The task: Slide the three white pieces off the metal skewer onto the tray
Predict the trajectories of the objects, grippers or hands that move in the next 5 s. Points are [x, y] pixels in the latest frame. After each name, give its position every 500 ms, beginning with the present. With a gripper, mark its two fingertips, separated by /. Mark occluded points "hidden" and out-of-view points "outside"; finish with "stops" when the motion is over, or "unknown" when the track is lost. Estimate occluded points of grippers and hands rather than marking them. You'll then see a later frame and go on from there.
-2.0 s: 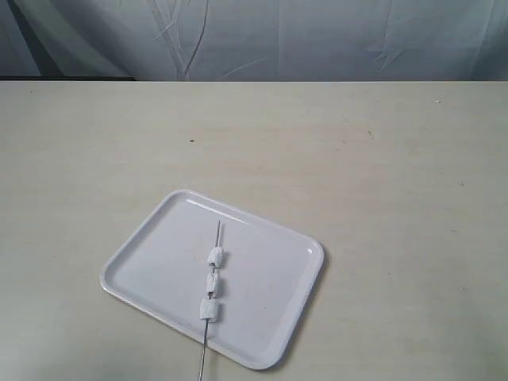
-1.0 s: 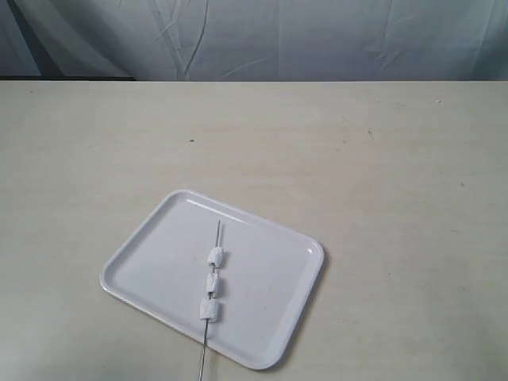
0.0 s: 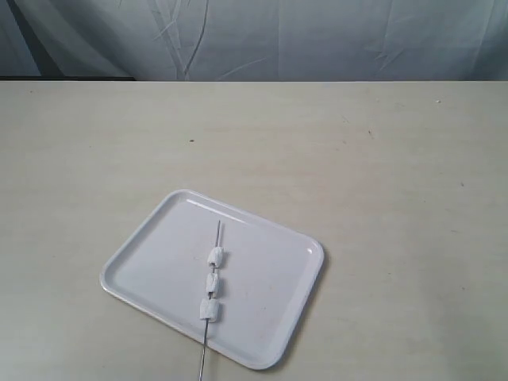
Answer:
robot's left gripper: outside outside outside outside [95, 234]/[114, 249] [120, 270]/[141, 272] [112, 262]/[135, 262] [106, 259]/[131, 259] [108, 260]/[132, 261] stops
robot's right gripper: outside outside outside outside [321, 254]/[336, 256] outside outside outside outside outside outside

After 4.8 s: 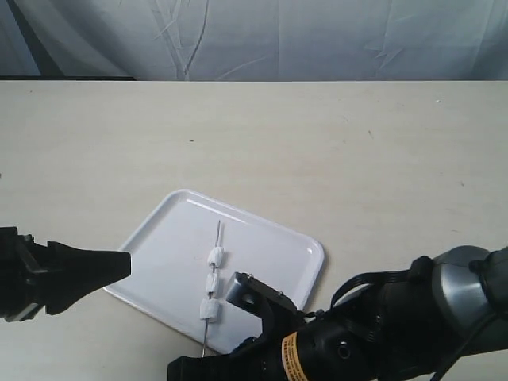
metal skewer: [208, 311] [208, 311] [207, 311] [206, 311] [194, 304] [190, 299] [189, 296] stops
white piece: [215, 256] [215, 256] [216, 256] [215, 256] [198, 243] [191, 237] [187, 234] [184, 232] hidden hidden hidden
white piece: [212, 283] [212, 283] [212, 283] [211, 282] [196, 273] [190, 269] [188, 268] stops
white piece: [209, 310] [209, 310] [208, 310] [207, 308] [194, 299] [190, 296] [188, 295] stops
robot's left gripper: [110, 261]/[134, 263] [110, 261]/[134, 263] [111, 261]/[134, 263] [111, 261]/[134, 264] [114, 264]/[137, 267] [135, 241]/[157, 229] [170, 252]/[184, 230] [181, 241]/[192, 218] [198, 249]/[208, 232] [200, 239]/[205, 230] [201, 235]/[204, 231]

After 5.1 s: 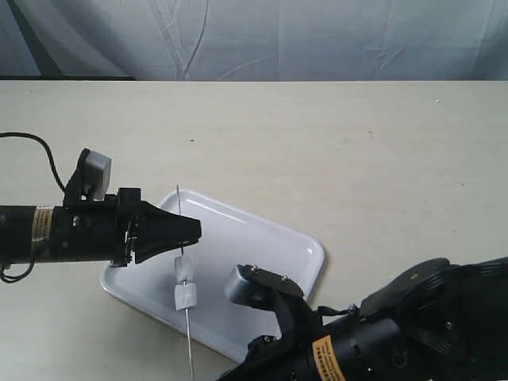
metal skewer: [186, 294] [187, 301] [189, 308] [190, 314] [201, 303] [225, 292] [220, 294] [218, 294] [217, 292] stops
white piece: [184, 268] [184, 275] [185, 283] [185, 290] [193, 270] [220, 252] [215, 254] [213, 255] [212, 252] [215, 237] [200, 207]
white piece: [186, 296] [188, 305] [190, 315] [192, 324] [200, 303] [224, 284] [219, 287] [216, 287] [215, 285] stops
robot's left gripper: [201, 234]/[204, 230] [200, 218]/[202, 214] [174, 180]/[176, 176] [167, 234]/[171, 232] [172, 250]/[196, 239] [203, 257]/[216, 239] [210, 249]/[224, 232] [219, 261]/[234, 246] [225, 256]/[231, 250] [227, 244]/[230, 240] [217, 204]/[220, 201]

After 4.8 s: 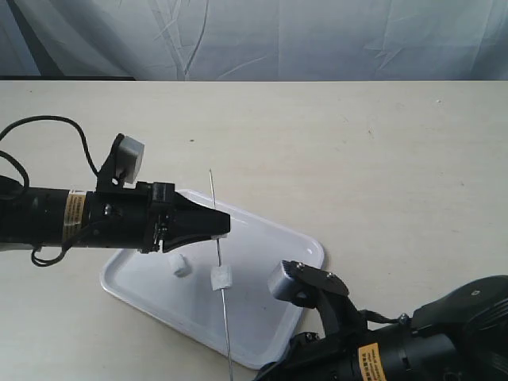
metal skewer: [222, 286] [216, 293] [212, 298] [214, 297] [215, 295] [217, 285] [218, 274] [217, 272] stops
white piece: [217, 227] [180, 185] [155, 156] hidden hidden hidden [172, 215] stops
white piece: [221, 277] [214, 288] [210, 295] [212, 293] [214, 291] [217, 280] [219, 270] [218, 270] [216, 274] [214, 279] [215, 287]
robot's left gripper: [230, 229]/[233, 225] [195, 182]/[197, 178] [158, 198]/[161, 195] [171, 245]/[184, 240] [189, 253]/[204, 244] [197, 282]/[206, 273] [209, 270]/[218, 259] [210, 251]/[218, 241] [211, 263]/[219, 255] [211, 274]/[219, 268] [219, 280]/[226, 276]

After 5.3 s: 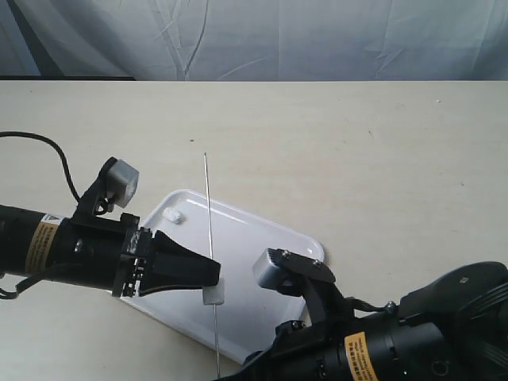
metal skewer: [213, 273] [213, 272] [222, 267] [216, 271] [208, 272] [212, 249] [216, 226] [232, 208] [223, 242] [206, 277] [202, 284]
white piece: hidden hidden [178, 266] [178, 266] [177, 266] [172, 269] [168, 272] stops
white piece: [213, 291] [214, 293] [223, 254] [191, 189] [159, 144] [167, 191] [175, 238] [180, 267] stops
robot's left gripper: [219, 279]/[224, 276] [220, 279]/[224, 277] [227, 246]/[227, 246] [198, 147]/[198, 147] [157, 145]/[158, 145] [183, 243]/[186, 243] [198, 231]/[210, 226] [183, 199]/[192, 199] [147, 175]/[160, 185] [139, 179]/[153, 190] [97, 159]/[116, 171]
robot's right gripper: outside outside outside outside outside outside [214, 378]/[216, 377] [234, 291]/[235, 291] [224, 325]/[225, 325] [208, 333]/[224, 330] [218, 261]/[233, 256]

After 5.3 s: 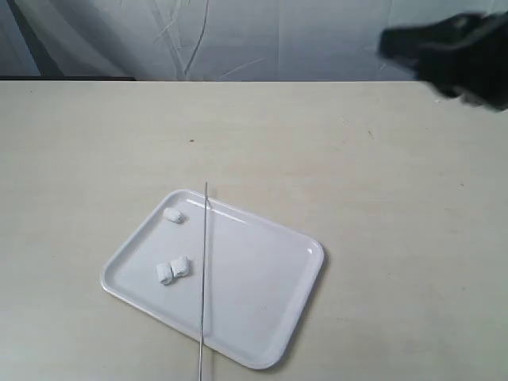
robot's left gripper: outside outside outside outside/[2, 226] outside outside outside outside stops
robot's right gripper: [386, 31]/[404, 30] outside outside outside outside outside outside outside outside outside outside

